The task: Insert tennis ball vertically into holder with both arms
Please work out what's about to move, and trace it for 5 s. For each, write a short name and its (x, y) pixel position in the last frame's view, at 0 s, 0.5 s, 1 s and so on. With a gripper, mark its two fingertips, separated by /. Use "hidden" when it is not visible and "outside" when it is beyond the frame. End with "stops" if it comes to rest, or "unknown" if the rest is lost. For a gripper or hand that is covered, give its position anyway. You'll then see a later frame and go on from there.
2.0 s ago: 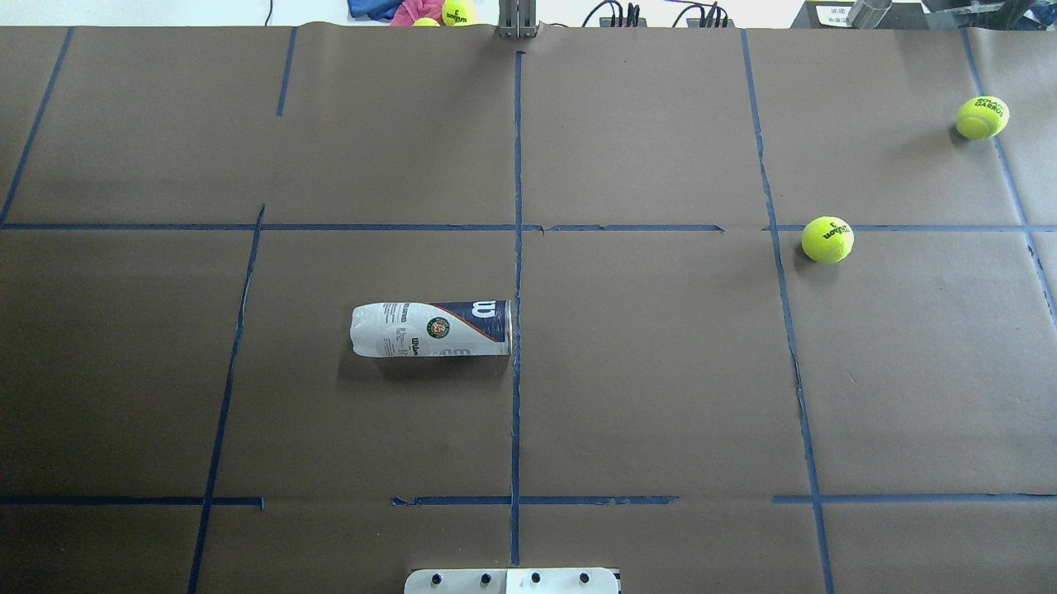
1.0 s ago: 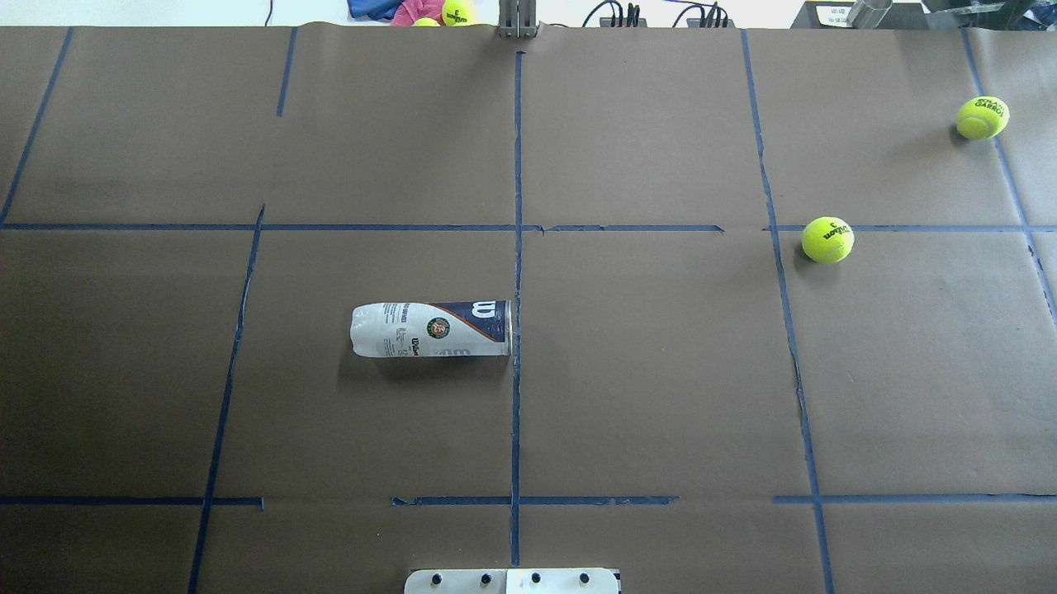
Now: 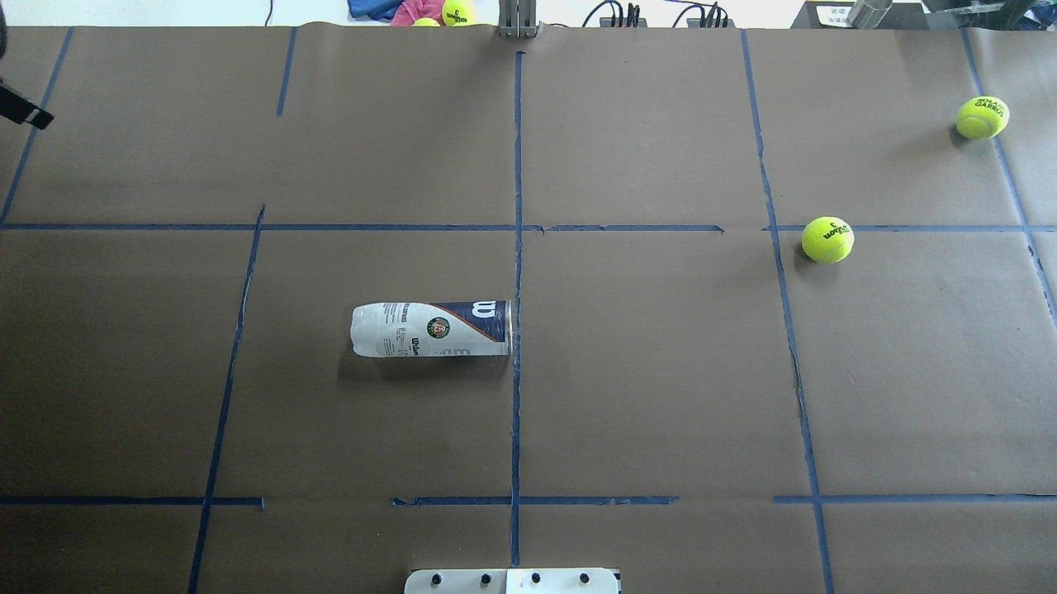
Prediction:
clear tennis ball can: (431, 328) (431, 328) (431, 328) (431, 328) (431, 328) (431, 328) (431, 328) (431, 328) (433, 325) (445, 309) (491, 259)
robot's left gripper: (45, 73)/(90, 116) (241, 98)/(272, 150) (393, 176)/(419, 237) (461, 234)/(475, 301) (473, 273)/(477, 339) (480, 289)/(483, 353) (484, 294)/(487, 356) (485, 297)/(488, 356) (483, 302)/(486, 351) (494, 280)/(498, 330) (536, 215)/(550, 271)

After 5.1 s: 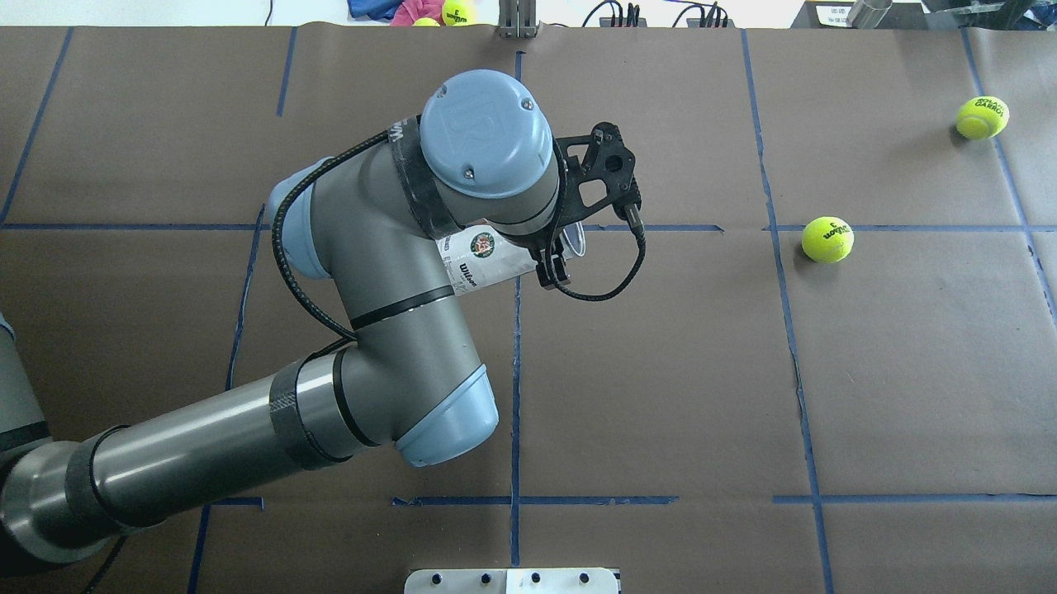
clear tennis ball can: (496, 254) (554, 212) (539, 219) (523, 227) (512, 235) (510, 243) (509, 251) stops
robot's left gripper: (542, 208)/(559, 264) (588, 160)/(615, 216) (551, 170)/(576, 226) (523, 173)/(548, 224) (514, 197)/(539, 245) (514, 217)/(539, 264) (508, 211)/(538, 260) stops
robot's right gripper: outside outside outside outside outside outside outside (941, 181)/(995, 166) (825, 195)/(880, 178) (813, 217)/(867, 199) (803, 240)/(854, 221)

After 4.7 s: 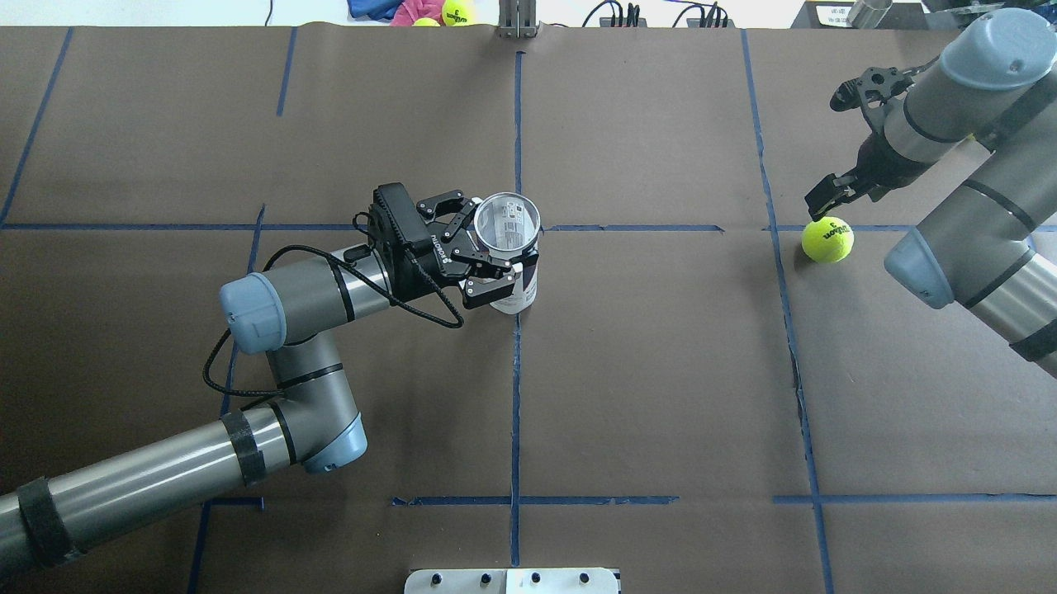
yellow tennis ball: (827, 239) (827, 239) (831, 238) (808, 207) (741, 179) (663, 184) (584, 191) (505, 197) (504, 221) hidden hidden
robot's right gripper: (809, 226)/(862, 207) (802, 250)/(852, 231) (800, 248)/(833, 234) (779, 221)/(816, 208) (708, 187)/(752, 181) (604, 177)/(656, 178) (509, 196)/(565, 201) (471, 199)/(526, 205) (466, 199)/(533, 206) (462, 199)/(541, 206) (529, 171)/(605, 171)

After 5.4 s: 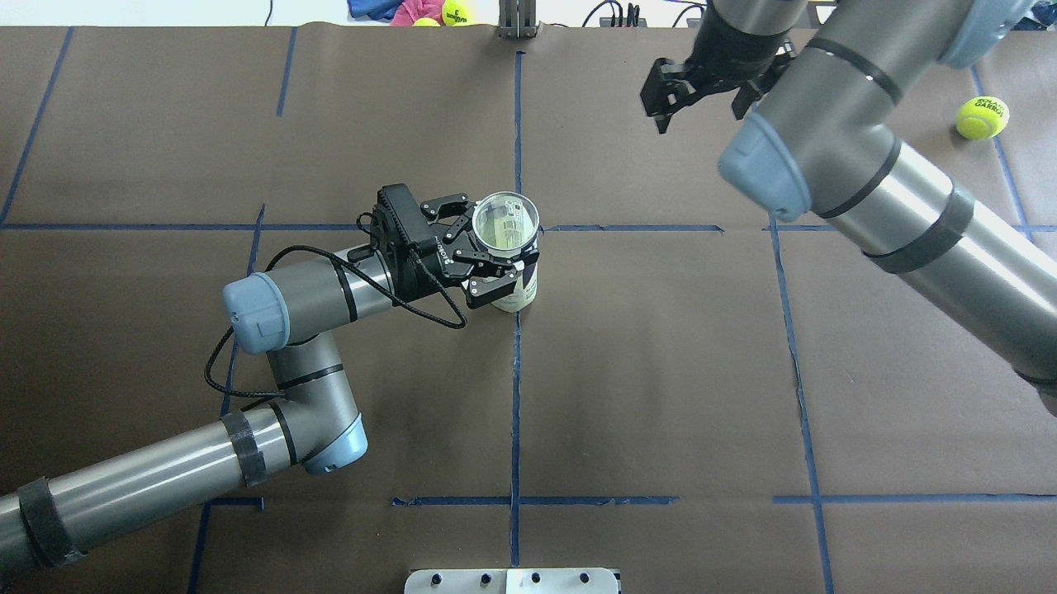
yellow tennis ball: (981, 117) (981, 117) (981, 117) (981, 117) (981, 117) (981, 117) (981, 117) (981, 117) (980, 116) (974, 108) (946, 76)
robot's right gripper: (656, 132)/(726, 119) (835, 94)/(893, 71) (950, 99)/(997, 73) (984, 137)/(1026, 108) (998, 136)/(1044, 102) (976, 128)/(1021, 91) (967, 135)/(1011, 94) (969, 141)/(1012, 99) (965, 146)/(1005, 105) (966, 134)/(995, 104) (927, 95)/(961, 68)

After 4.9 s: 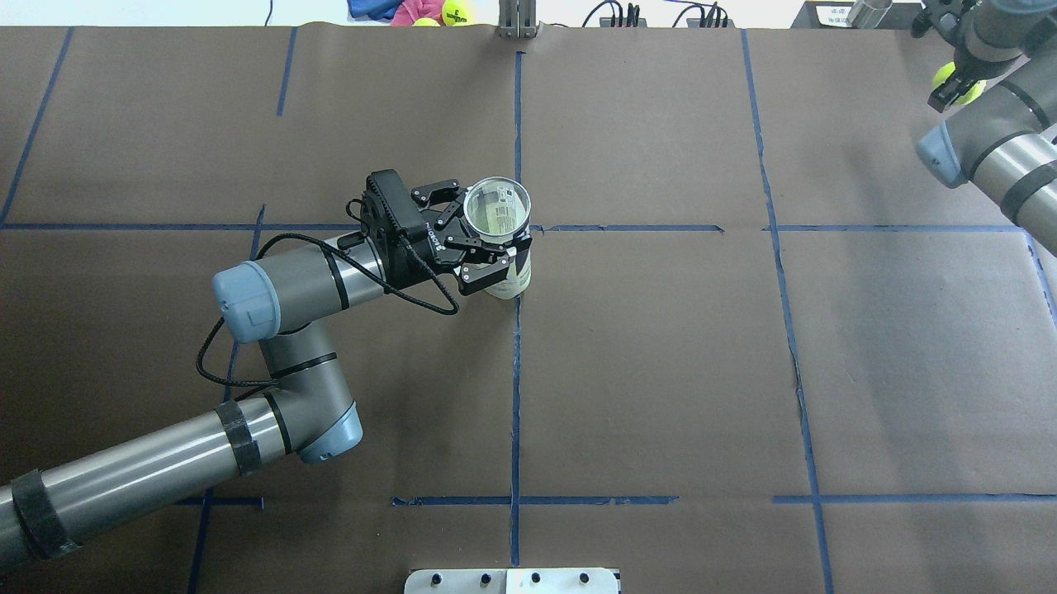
yellow tennis ball: (958, 83) (904, 53) (817, 87) (731, 122) (606, 147) (532, 163) (502, 179) (504, 235) (505, 240) stops
robot's left gripper: (504, 196)/(532, 240) (507, 196)/(534, 240) (508, 197)/(536, 240) (507, 197)/(535, 241) (507, 198)/(535, 242) (508, 199)/(536, 243) (508, 199)/(536, 243) (507, 199)/(534, 242) (508, 197)/(536, 241) (503, 170)/(537, 223) (506, 142)/(544, 198)
robot's right gripper: (939, 103)/(971, 75) (882, 76)/(920, 57) (816, 80)/(862, 67) (684, 140)/(737, 138) (557, 163)/(614, 167) (486, 165)/(543, 170) (470, 191)/(526, 194) (458, 191)/(539, 194) (464, 191)/(545, 191) (539, 169)/(616, 162) (609, 139)/(683, 129)

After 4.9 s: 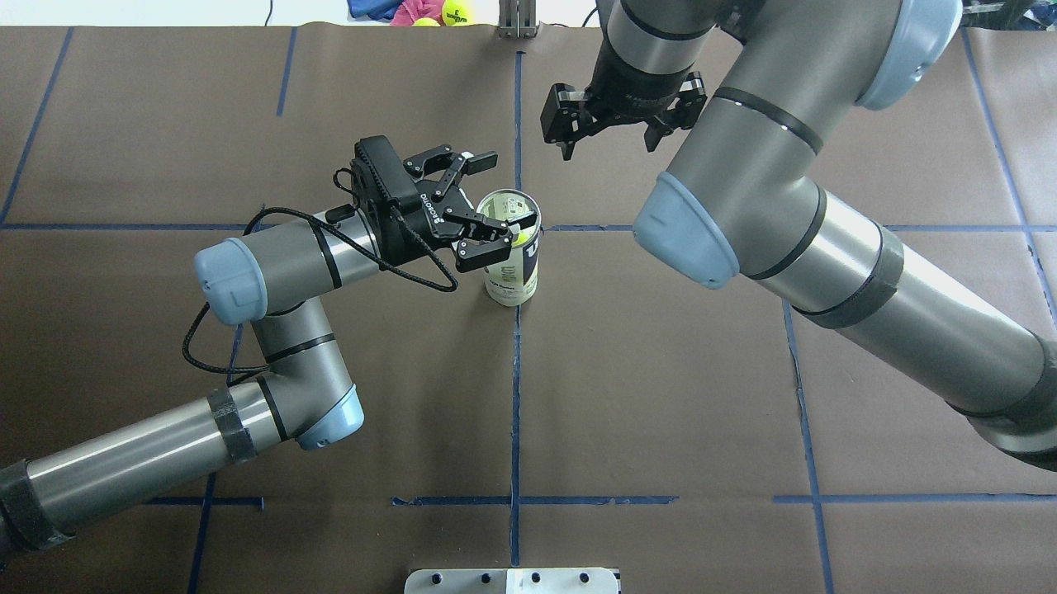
robot's left gripper: (504, 152)/(541, 207) (492, 98)/(536, 154) (418, 61)/(464, 112) (285, 29)/(334, 70) (146, 25)/(201, 63) outside/(27, 98) outside outside outside stops
robot's right gripper: (589, 146)/(664, 137) (736, 115)/(804, 95) (926, 104)/(987, 77) outside outside outside outside stops

